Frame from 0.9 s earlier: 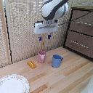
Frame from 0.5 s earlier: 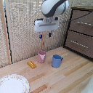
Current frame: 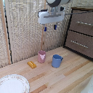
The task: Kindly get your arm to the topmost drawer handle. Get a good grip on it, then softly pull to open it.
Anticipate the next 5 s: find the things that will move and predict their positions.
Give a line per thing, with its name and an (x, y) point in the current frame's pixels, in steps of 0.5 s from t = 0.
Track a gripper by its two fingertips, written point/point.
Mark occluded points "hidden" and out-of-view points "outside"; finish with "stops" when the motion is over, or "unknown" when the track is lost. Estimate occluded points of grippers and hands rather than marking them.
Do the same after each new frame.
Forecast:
gripper: (54, 29)/(46, 31) (59, 30)/(51, 33) (62, 31)/(54, 36) (63, 31)/(57, 37) (62, 27)/(57, 34) (65, 27)/(61, 35) (70, 25)/(66, 32) (76, 19)/(72, 28) (81, 19)/(77, 27) (86, 20)/(83, 28) (88, 22)/(85, 30)

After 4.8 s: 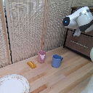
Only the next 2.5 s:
brown fabric drawer: (83, 23) (82, 23) (82, 23) (81, 23) (80, 25) (78, 27)
gripper: (87, 21)/(84, 29) (88, 23)/(85, 30) (88, 23)/(86, 25) (83, 25)/(83, 26) (81, 26)/(80, 27) (77, 28)/(76, 29)

